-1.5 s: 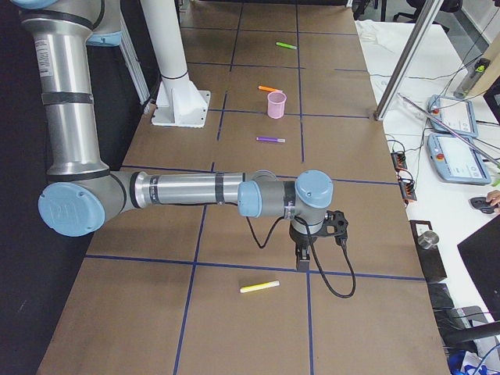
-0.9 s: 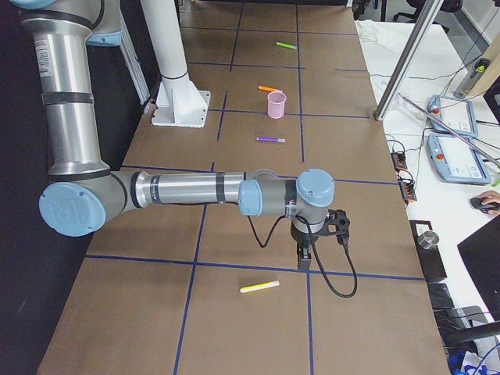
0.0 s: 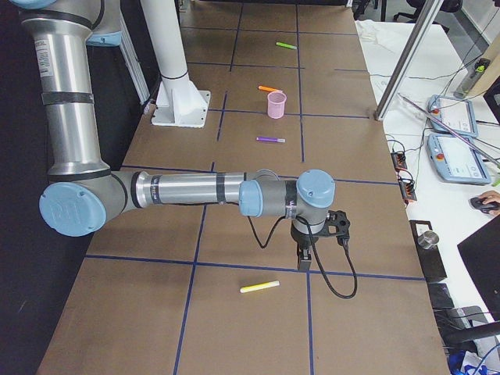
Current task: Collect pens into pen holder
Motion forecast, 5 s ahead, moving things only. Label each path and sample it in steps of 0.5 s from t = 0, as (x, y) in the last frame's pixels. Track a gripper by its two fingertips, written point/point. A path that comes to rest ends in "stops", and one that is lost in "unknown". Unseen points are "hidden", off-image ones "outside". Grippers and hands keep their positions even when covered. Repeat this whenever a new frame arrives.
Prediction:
robot's left gripper: outside/(291, 2) outside/(292, 2) (300, 3)/(299, 10) (303, 29)/(300, 36) (298, 37)/(294, 44) (298, 39)/(293, 46) (298, 39)/(294, 46) (298, 39)/(294, 46) (298, 42)/(293, 48) (297, 42)/(293, 48) (295, 43)/(289, 50)
robot's right gripper: (300, 239)/(301, 266) (301, 237)/(302, 264) (302, 234)/(304, 262) (301, 233)/(303, 261) (297, 233)/(300, 259) (290, 245)/(293, 271) (274, 267)/(277, 294) (262, 275)/(263, 302) stops

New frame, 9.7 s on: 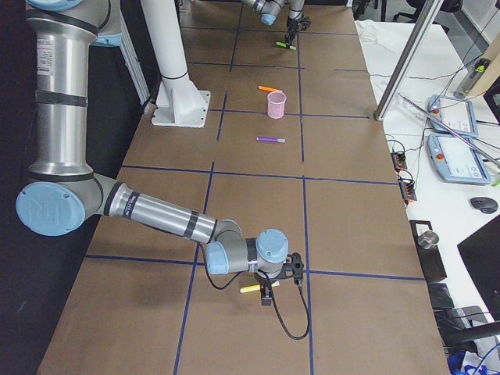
green pen: (286, 46) (287, 43) (288, 40) (290, 37) (288, 45) (287, 54) (285, 63) (285, 72) (285, 80) (285, 86) (282, 90)
robot's left gripper: (288, 49)/(287, 50) (288, 47)/(287, 48) (288, 44)/(287, 45) (292, 40)/(291, 41) (298, 39)/(297, 40) (293, 53)/(292, 54) (288, 67)/(287, 68) (287, 78)/(285, 79) (290, 83)/(288, 83) (289, 89)/(287, 89) (282, 95)/(280, 94)
robot's right gripper: (263, 272)/(264, 298) (261, 273)/(263, 299) (257, 277)/(258, 304) (256, 279)/(257, 305) (257, 276)/(258, 302) stops

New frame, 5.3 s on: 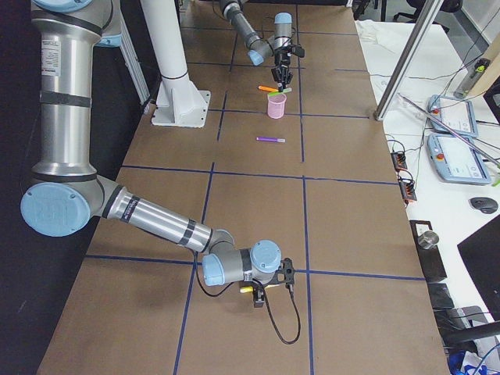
robot's left gripper: (283, 95)/(281, 94) (290, 92)/(288, 91) (290, 94)/(288, 93) (287, 96)/(285, 95) (283, 97)/(281, 97) (286, 97)/(278, 96) (294, 93)/(284, 91) (308, 76)/(300, 75) (318, 48)/(315, 47) (324, 35)/(323, 34) (326, 27)/(326, 27)

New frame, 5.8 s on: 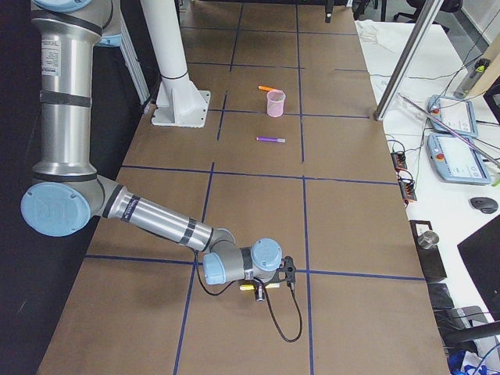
yellow pen: (260, 286) (264, 280) (267, 274) (285, 225) (293, 181) (294, 144) (295, 106) (293, 90) (290, 78) (297, 71) (296, 74)
robot's left gripper: (326, 25)/(327, 25) (326, 24)/(327, 25) (327, 24)/(328, 25) (325, 36)/(326, 41) (314, 59)/(312, 67) (299, 67)/(294, 74) (289, 73)/(283, 81) (285, 74)/(278, 82) (285, 71)/(278, 79) stops
robot's right gripper: (256, 282)/(257, 289) (256, 283)/(257, 288) (263, 272)/(264, 277) (281, 230)/(281, 234) (296, 170)/(297, 174) (300, 132)/(301, 136) (293, 104)/(293, 107) (282, 86)/(282, 90) (286, 77)/(286, 80) (295, 70)/(294, 73) (298, 71)/(298, 74)

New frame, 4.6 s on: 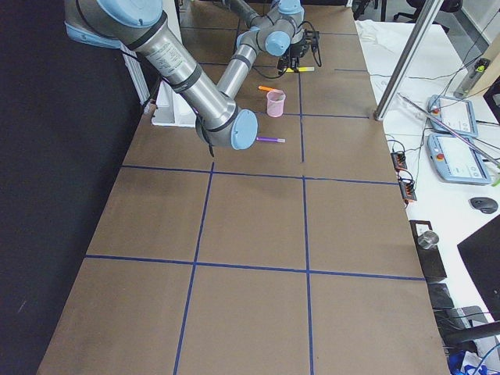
yellow pen: (299, 70) (295, 76) (291, 82) (283, 84) (279, 86) (285, 84) (290, 84) (288, 85) hidden hidden hidden
robot's right gripper: (296, 70)/(296, 73) (298, 72)/(298, 75) (290, 82)/(290, 85) (276, 89)/(277, 91) (277, 85)/(277, 87) (284, 84)/(285, 86) (289, 85)/(289, 87) (285, 87)/(286, 89) (282, 89)/(282, 92) (283, 82)/(285, 93) (292, 77)/(295, 90)

